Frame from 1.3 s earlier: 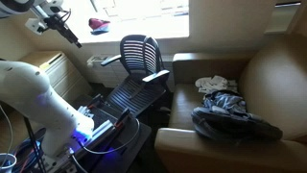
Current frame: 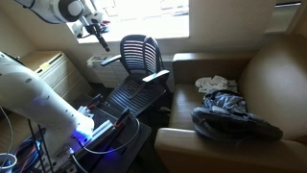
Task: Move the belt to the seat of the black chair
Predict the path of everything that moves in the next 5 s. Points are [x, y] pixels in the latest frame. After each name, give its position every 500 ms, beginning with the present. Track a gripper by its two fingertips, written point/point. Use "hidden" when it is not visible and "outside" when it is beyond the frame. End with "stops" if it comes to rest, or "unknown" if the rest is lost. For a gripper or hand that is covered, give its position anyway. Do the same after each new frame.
dark belt: [145, 65] [145, 65] [145, 65] [145, 65] [145, 65] [145, 65] [145, 65] [145, 65] [143, 64] [139, 44] [134, 24]
black robot gripper: [107, 51]/[109, 50] [110, 52]/[113, 50] [120, 54]/[123, 52] [128, 53]/[131, 51] [135, 48]/[138, 46] [143, 45]/[145, 42] [147, 46]/[150, 44] [145, 44]/[147, 43] [141, 40]/[143, 39] outside outside

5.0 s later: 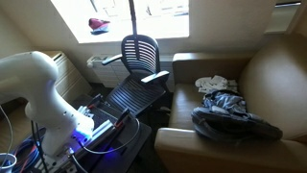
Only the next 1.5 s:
dark belt: [134, 24] [128, 26] [126, 44] [126, 67]

